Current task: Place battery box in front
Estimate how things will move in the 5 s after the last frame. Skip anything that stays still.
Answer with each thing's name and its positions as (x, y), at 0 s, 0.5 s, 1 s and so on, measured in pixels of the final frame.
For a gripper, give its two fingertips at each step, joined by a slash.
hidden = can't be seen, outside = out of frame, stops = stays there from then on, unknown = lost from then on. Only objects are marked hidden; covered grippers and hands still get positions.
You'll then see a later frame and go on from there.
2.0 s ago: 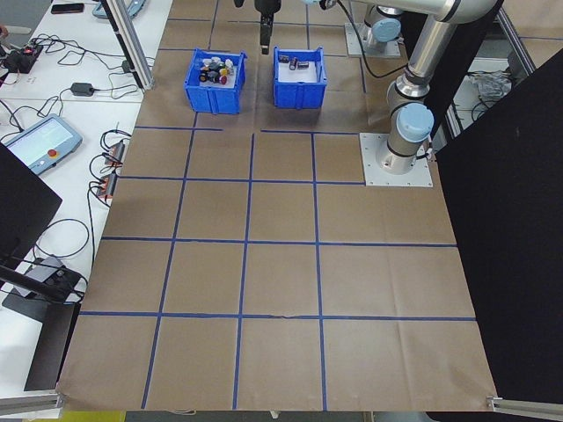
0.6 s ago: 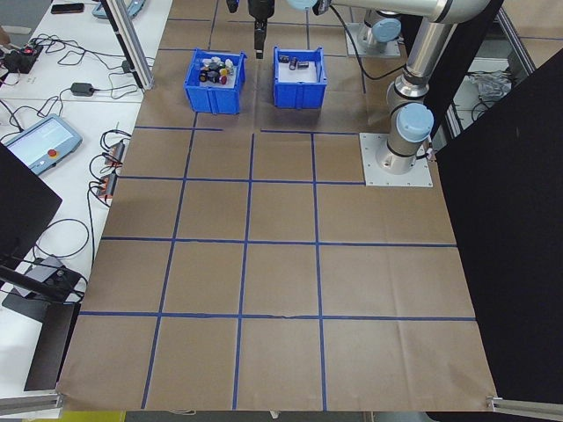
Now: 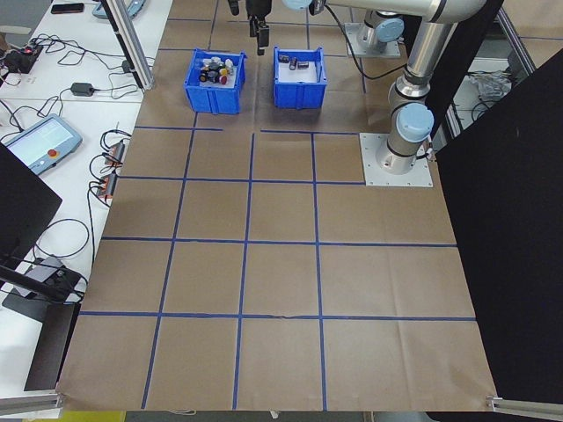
blue bin with colored buttons: (216, 81) (216, 81) (216, 81) (216, 81) (216, 81) (216, 81) (216, 81) (212, 82) (210, 54) (210, 21) (219, 6)
blue bin with batteries: (299, 78) (299, 78) (299, 78) (299, 78) (299, 78) (299, 78) (299, 78) (299, 78) (293, 79) (287, 79) (271, 79)
right gripper: (261, 55)/(265, 46) (287, 51)/(268, 42) (301, 54)/(278, 47) (312, 59)/(290, 54) (323, 63)/(302, 62) (323, 67)/(306, 65) (324, 70)/(310, 69) (323, 73)/(316, 73) (319, 72)/(313, 72) (314, 72)/(309, 72) (299, 73)/(294, 73)
left gripper: outside outside outside outside (226, 58)/(252, 58) (225, 65)/(248, 64) (224, 71)/(245, 70) (228, 69)/(236, 69) outside outside outside

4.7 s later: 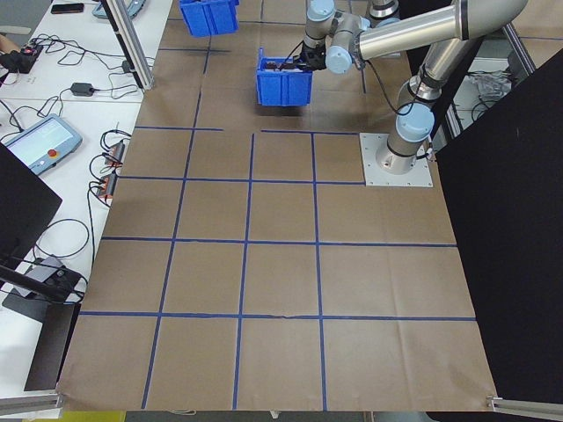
blue bin with colored buttons: (209, 7) (226, 5) (244, 2) (255, 1) (257, 2) (258, 3) (260, 7) (262, 11) (270, 20) (283, 34) (293, 47)
blue bin with batteries: (284, 79) (261, 79) (238, 79) (218, 77) (209, 75) stops
right gripper: (312, 71)/(307, 71) (289, 74)/(284, 74) (266, 76)/(261, 76) (247, 76)/(242, 76) (237, 74)/(231, 74) (238, 75)/(231, 75) (248, 73)/(236, 69) (258, 69)/(243, 61) (268, 68)/(255, 58) (276, 70)/(271, 59) (285, 70)/(286, 60)

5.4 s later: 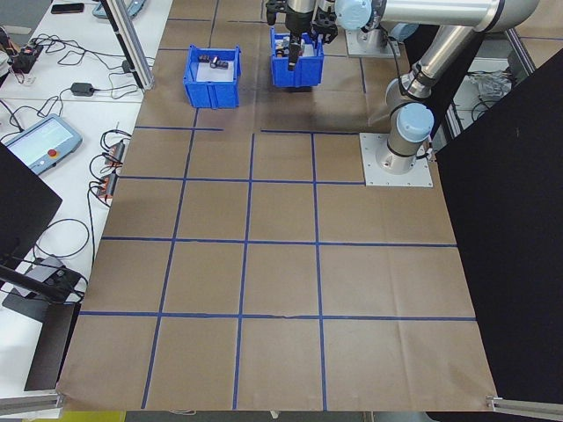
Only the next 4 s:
blue bin with colored buttons: (296, 58) (296, 64) (296, 68) stops
right gripper: (291, 70)/(293, 60) (286, 70)/(288, 59) (284, 70)/(285, 59) (283, 71)/(285, 60) (282, 72)/(283, 61) (280, 73)/(282, 62) (278, 73)/(280, 62) stops

